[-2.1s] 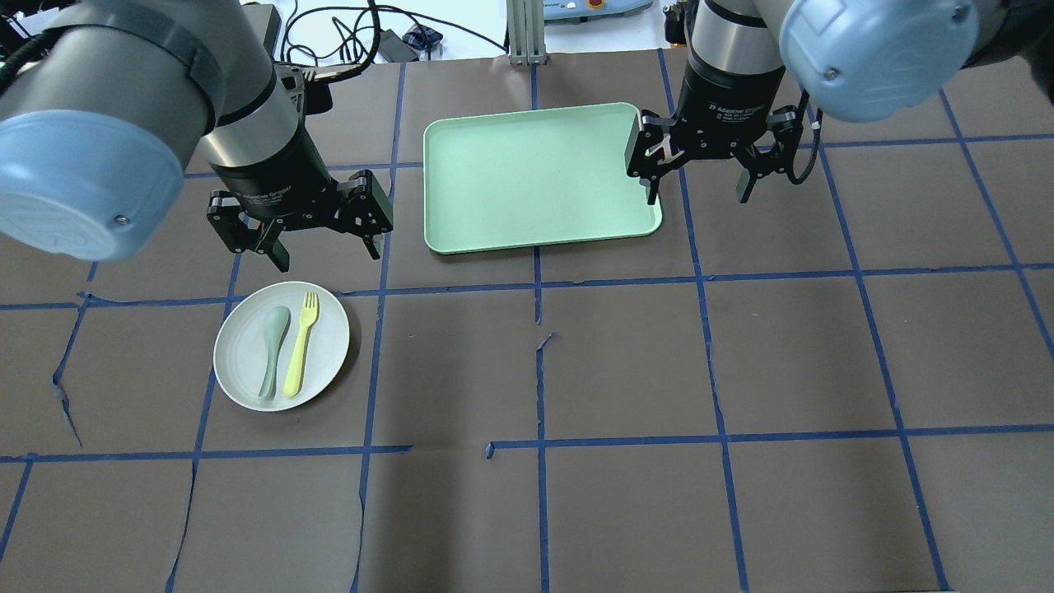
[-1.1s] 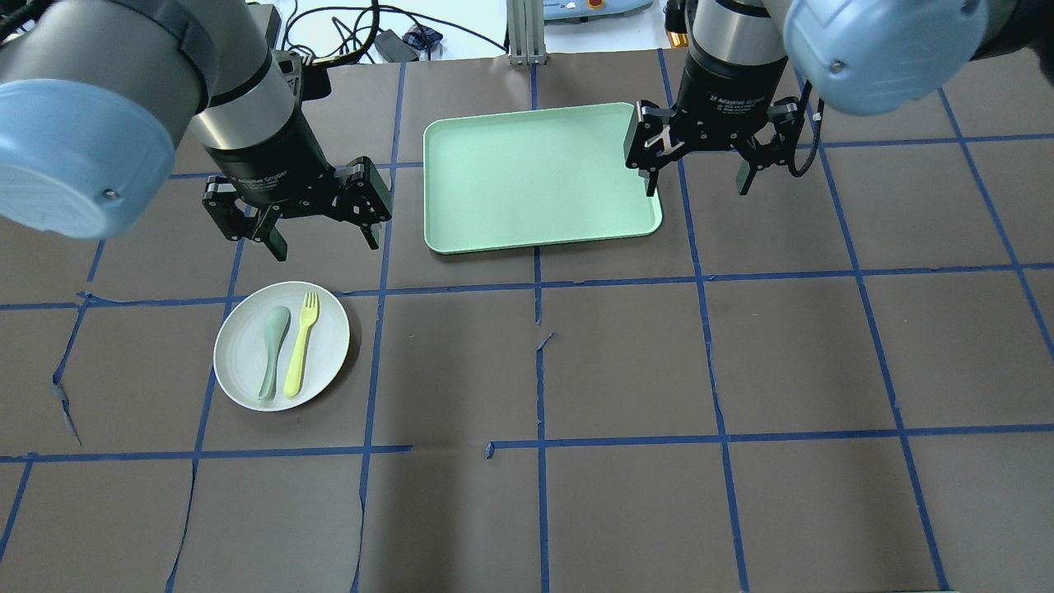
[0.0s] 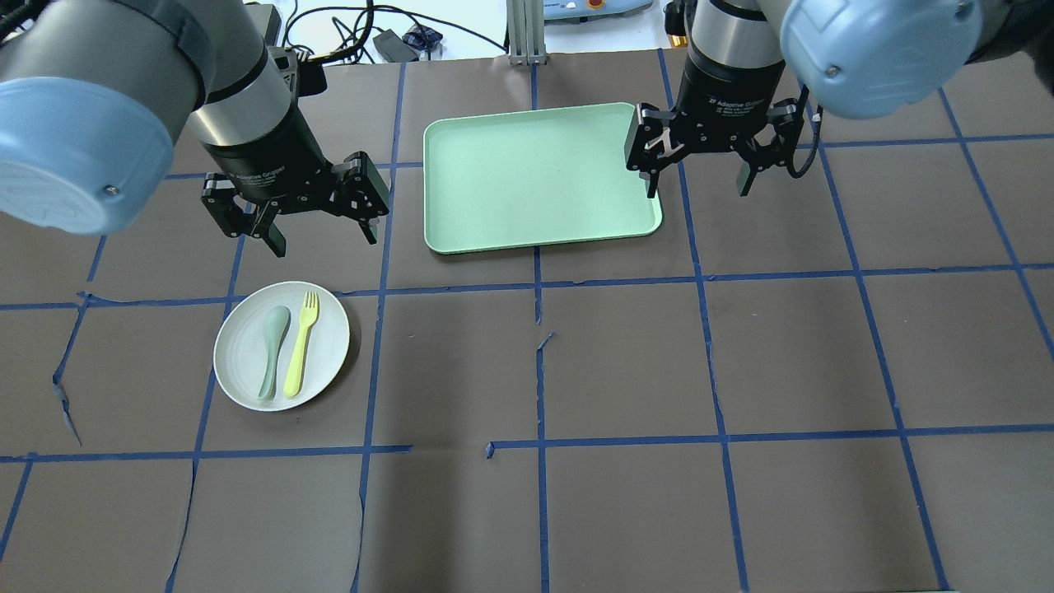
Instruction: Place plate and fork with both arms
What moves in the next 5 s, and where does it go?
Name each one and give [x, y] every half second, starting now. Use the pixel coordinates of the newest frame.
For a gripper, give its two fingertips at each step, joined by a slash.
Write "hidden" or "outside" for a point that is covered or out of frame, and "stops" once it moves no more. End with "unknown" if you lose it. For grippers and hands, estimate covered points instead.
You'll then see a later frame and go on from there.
white round plate: [282, 346] [282, 346] [282, 346] [282, 346] [282, 346] [280, 346] [276, 342] [289, 305] [351, 225] [454, 174] [518, 160]
yellow plastic fork: [301, 344] [301, 344] [301, 344] [301, 344] [301, 344] [301, 344] [296, 341] [307, 305] [367, 225] [466, 174] [529, 161]
pale green spoon: [273, 349] [273, 349] [273, 349] [273, 349] [273, 349] [273, 349] [268, 346] [279, 310] [340, 234] [443, 182] [508, 167]
robot's left gripper: [288, 253]/[371, 240] [279, 251]/[362, 239] [185, 261]/[258, 248] [171, 312]/[232, 300] [191, 350]/[241, 337] [207, 366]/[241, 357] [218, 355]/[223, 353] [220, 314]/[222, 312] [299, 246]/[301, 245] [409, 189]/[411, 187] [473, 179]/[475, 178]

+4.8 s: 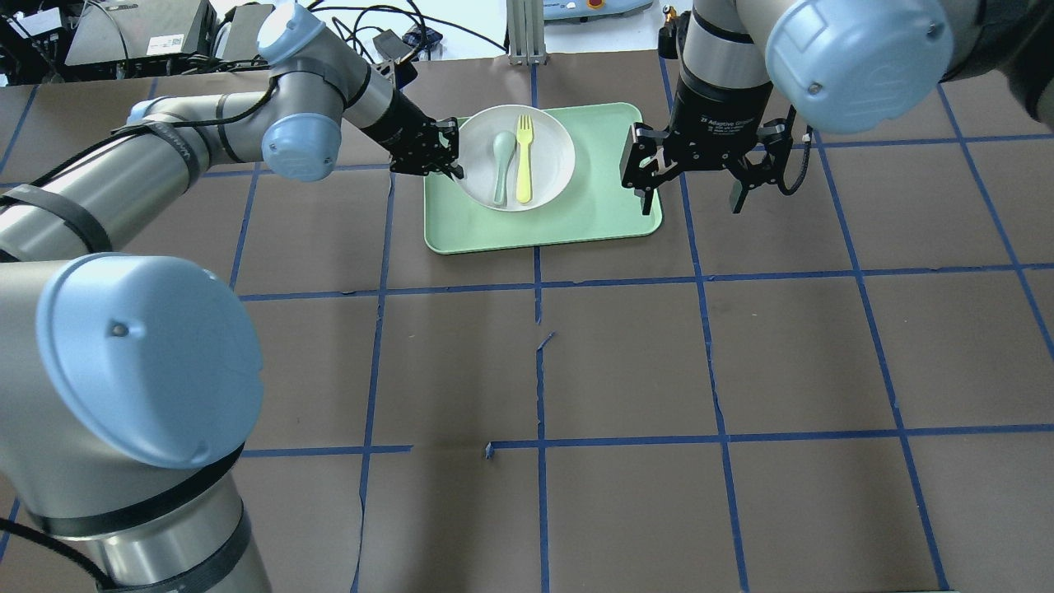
white round plate: [514, 158] [527, 164] [539, 170] [542, 171] stops
yellow plastic fork: [524, 158] [537, 165] [551, 172] [553, 173] [553, 173] [553, 173] [553, 173] [553, 173] [553, 173] [555, 174] [583, 166]
pale green spoon: [502, 165] [517, 170] [531, 175] [534, 176] stops
robot's left gripper: [456, 177]/[459, 176] [484, 187]/[487, 185] [473, 172]/[494, 163] [366, 168]/[421, 161] [234, 174]/[302, 177] [223, 198]/[292, 202] [225, 205]/[294, 209] [227, 206]/[295, 210] [227, 207]/[295, 211] [224, 208]/[293, 211] [211, 209]/[279, 211]
robot's right gripper: [649, 208]/[730, 208] [650, 207]/[731, 207] [637, 166]/[714, 166] [611, 118]/[675, 120] [568, 125]/[615, 132] [546, 139]/[586, 148] [546, 158]/[572, 165] [541, 171]/[566, 178] [544, 181]/[569, 187] [552, 187]/[564, 190] [556, 167]/[563, 169]

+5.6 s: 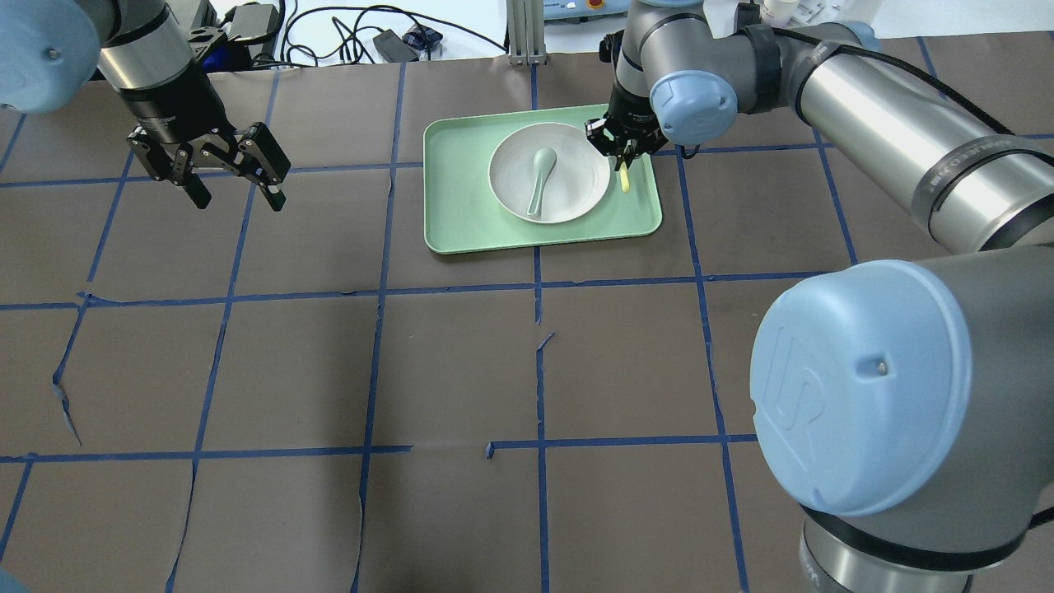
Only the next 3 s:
yellow plastic fork: [621, 153] [627, 171] [618, 182] stops
robot's left gripper: [210, 206]/[279, 207] [212, 207]/[281, 209] [211, 212]/[280, 214] [209, 208]/[281, 210] [231, 210]/[305, 203] [270, 235]/[345, 227] [267, 242]/[345, 237]
robot's right gripper: [619, 165]/[626, 164] [624, 188]/[631, 188] [627, 184]/[643, 183] [636, 164]/[688, 161] [667, 178]/[738, 173] [696, 192]/[779, 187] [679, 196]/[763, 193]

